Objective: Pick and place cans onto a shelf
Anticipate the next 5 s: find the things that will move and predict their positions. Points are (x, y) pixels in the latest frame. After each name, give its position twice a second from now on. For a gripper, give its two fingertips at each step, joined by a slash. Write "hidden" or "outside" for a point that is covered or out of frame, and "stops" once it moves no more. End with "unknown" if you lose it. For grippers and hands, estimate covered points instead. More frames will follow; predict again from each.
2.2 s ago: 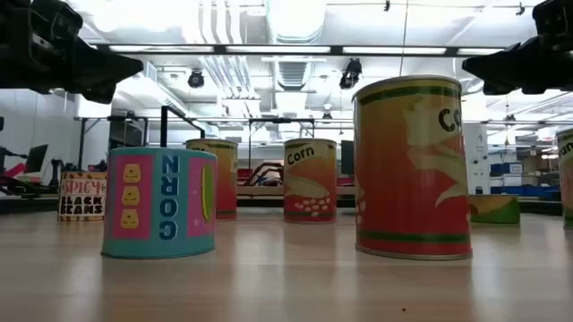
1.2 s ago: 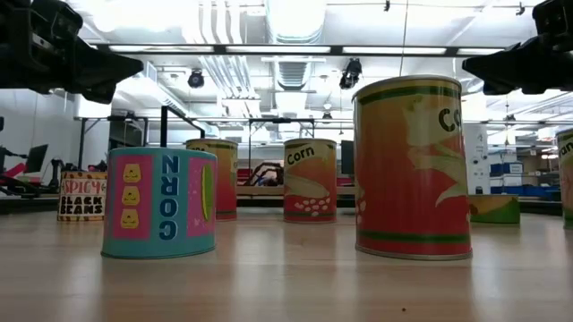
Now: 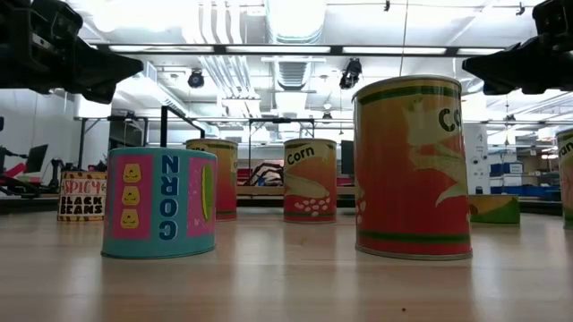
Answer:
robot's left gripper: (142, 67)/(142, 67) (140, 33)/(140, 33) outside (158, 41)/(158, 41) (173, 63)/(173, 63) (206, 87)/(206, 87) (116, 146)/(116, 146) (93, 162)/(103, 161) (79, 169)/(108, 170) (83, 179)/(112, 178) (87, 187)/(113, 186)
robot's right gripper: (472, 74)/(471, 75) (472, 74)/(471, 75) (471, 68)/(470, 69) (473, 32)/(472, 33) outside outside outside stops

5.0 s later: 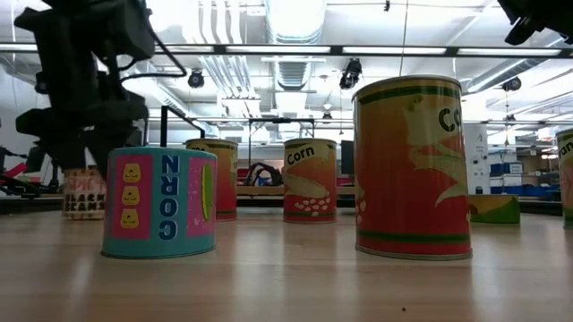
spicy black beans can: (87, 194) (158, 131) (198, 87) (224, 78) (237, 94) (234, 124) (227, 151) (228, 159) (228, 166) stops
robot's left gripper: (87, 187)/(113, 186) (153, 131)/(176, 121) (198, 76)/(218, 65) (213, 63)/(233, 51) (233, 88)/(255, 83) (222, 120)/(243, 125) (223, 144)/(243, 151) (226, 147)/(248, 155) (238, 136)/(256, 142) (235, 143)/(237, 144) (237, 152)/(237, 152)

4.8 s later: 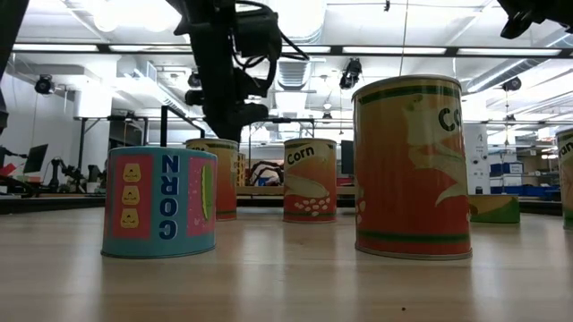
robot's left gripper: (236, 152)/(236, 152) (245, 149)/(245, 149) (236, 140)/(236, 140) (227, 157)/(227, 157) (249, 133)/(249, 133) (246, 159)/(246, 159) (244, 140)/(244, 140) (231, 154)/(231, 154) (229, 143)/(229, 143) (249, 153)/(249, 153) (241, 153)/(241, 153)

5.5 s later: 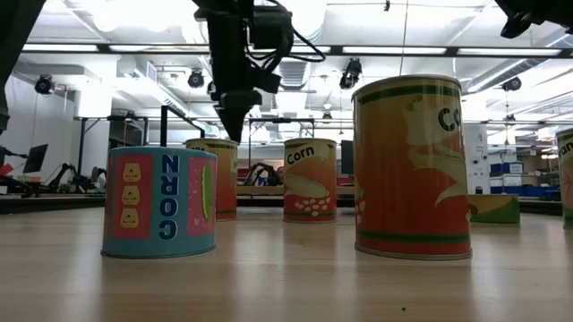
spicy black beans can: hidden hidden hidden hidden hidden hidden hidden (222, 168) hidden (240, 171) (245, 177)
robot's left gripper: (236, 145)/(236, 145) (208, 144)/(216, 149) (205, 140)/(213, 147) (195, 131)/(198, 136) (188, 141)/(188, 141) (208, 147)/(208, 147) (222, 134)/(222, 134) (218, 132)/(223, 138) (213, 143)/(218, 153) (216, 148)/(218, 150) (225, 144)/(225, 144)

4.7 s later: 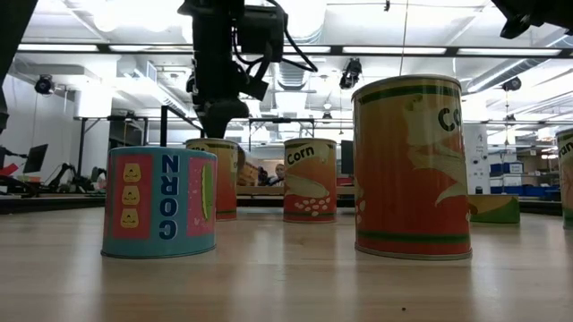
spicy black beans can: (240, 171) (248, 182) (256, 193) (257, 195) (258, 195) (258, 195) (258, 195) (259, 195) (263, 196) (266, 196) (268, 197)
tall red and yellow can: (211, 180) (209, 180) (206, 180) (206, 180) (187, 180) (173, 180) (162, 180) (151, 180) stops
robot's left gripper: (217, 149)/(218, 150) (236, 127)/(236, 127) (238, 118)/(238, 118) (259, 110)/(259, 110) (235, 149)/(235, 149) (243, 142)/(243, 142) (256, 147)/(258, 146) (238, 170)/(259, 170) (239, 182)/(257, 182) (262, 166)/(265, 166) (262, 129)/(262, 129)

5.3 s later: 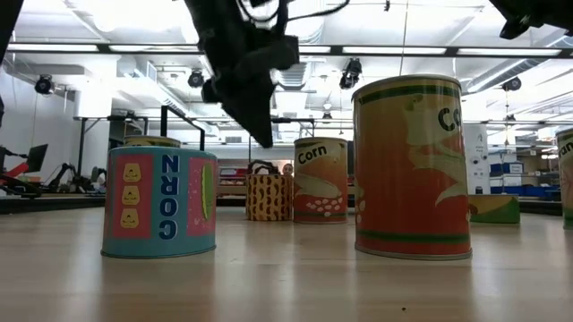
spicy black beans can: (269, 198) (268, 198) (264, 198) (253, 198) (245, 197) (245, 197) (248, 197) (253, 197) (263, 196) (273, 195) (278, 195)
robot's left gripper: (269, 147)/(269, 147) (238, 174)/(238, 174) (277, 167)/(277, 167) (243, 170)/(243, 170) (250, 172)/(250, 172) (242, 155)/(242, 155) (248, 158)/(248, 158) (241, 181)/(241, 181) (270, 178)/(270, 178) (269, 167)/(271, 169) (289, 158)/(289, 167)

